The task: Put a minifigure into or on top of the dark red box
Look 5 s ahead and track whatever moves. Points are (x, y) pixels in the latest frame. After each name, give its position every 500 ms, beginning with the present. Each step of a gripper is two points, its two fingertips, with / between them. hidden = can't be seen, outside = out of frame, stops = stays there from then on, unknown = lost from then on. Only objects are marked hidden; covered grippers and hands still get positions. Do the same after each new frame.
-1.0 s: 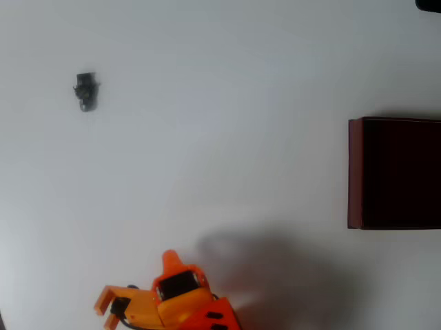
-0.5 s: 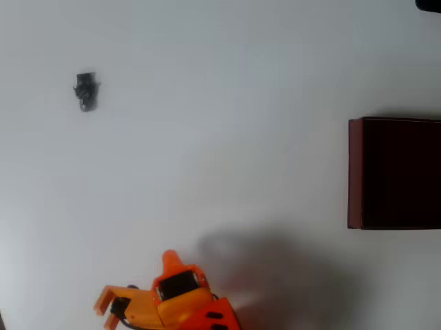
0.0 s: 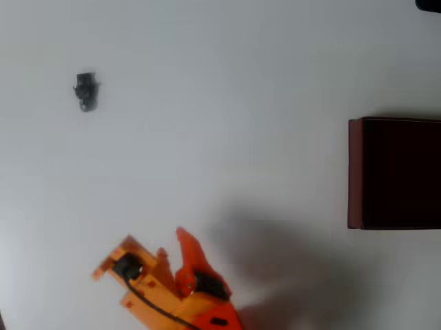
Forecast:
orange robot gripper: (161, 249)/(179, 228) (101, 219)/(130, 208) (81, 166)/(113, 164) (74, 130)/(104, 131) (75, 107)/(105, 108) (76, 96)/(103, 95) (78, 93)/(92, 91) (76, 93)/(90, 91) (187, 85)/(200, 80) (368, 193)/(380, 190) (405, 198)/(426, 192)

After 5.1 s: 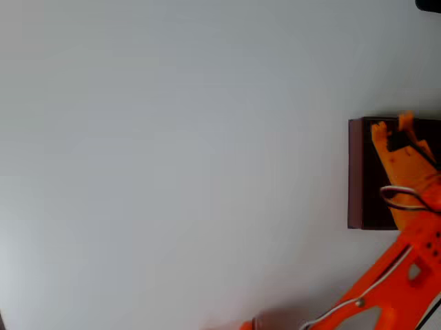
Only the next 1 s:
orange robot gripper: (405, 194)/(429, 188) (205, 213)/(211, 208) (165, 250)/(166, 246)

